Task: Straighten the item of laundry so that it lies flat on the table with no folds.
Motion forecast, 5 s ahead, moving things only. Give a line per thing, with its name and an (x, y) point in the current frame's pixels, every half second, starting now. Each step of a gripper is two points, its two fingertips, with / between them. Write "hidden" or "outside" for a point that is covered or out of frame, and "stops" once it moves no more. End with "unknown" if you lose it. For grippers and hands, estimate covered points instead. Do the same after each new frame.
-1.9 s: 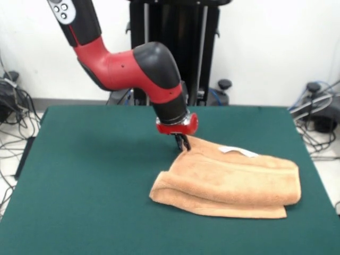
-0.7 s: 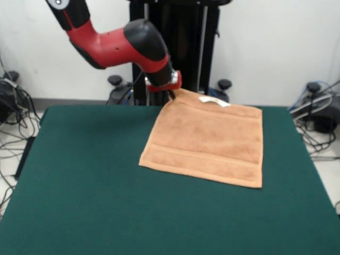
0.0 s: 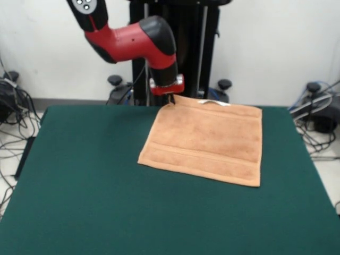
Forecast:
gripper: (171, 105)/(171, 105) (169, 105)/(169, 105) (167, 107)/(155, 108) (164, 104)/(151, 104) (156, 76)/(143, 75) (150, 69)/(137, 67) (160, 91)/(146, 90) (144, 106)/(129, 105) (125, 124)/(111, 122) (126, 131)/(111, 129) (130, 134)/(115, 132)

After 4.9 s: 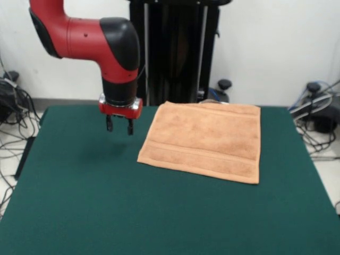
gripper: (128, 133)/(113, 131) (134, 136)/(119, 134) (132, 124)/(117, 122) (145, 118)/(129, 115) (179, 129)/(163, 127) (190, 137)/(175, 136) (194, 157)/(179, 155) (194, 157)/(179, 154) (193, 157)/(179, 154) (193, 158)/(178, 155) (190, 158)/(189, 158)

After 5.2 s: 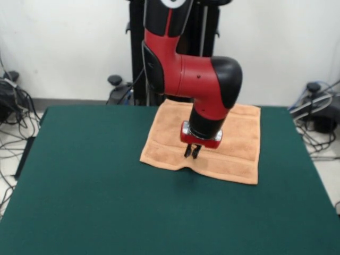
orange towel: (203, 140) (203, 140) (203, 140) (203, 140) (200, 142) (185, 152) (175, 157) (172, 158) (155, 169) (132, 170) (120, 169)
gripper: (189, 158)/(189, 158) (189, 158)/(189, 158) (188, 158)/(188, 158) (188, 158)/(188, 158) (187, 158)/(187, 158) (154, 164)/(154, 164) (145, 169)/(145, 169) (142, 171)/(142, 171) (120, 183)/(120, 183) (89, 191)/(89, 191) (72, 169)/(72, 169)

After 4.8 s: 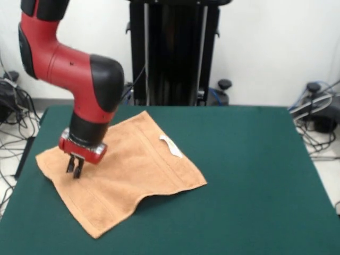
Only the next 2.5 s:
gripper: (74, 178)/(74, 178) (79, 170)/(64, 165) (81, 168)/(66, 163) (103, 137)/(87, 133) (113, 110)/(99, 107) (111, 109)/(97, 106)

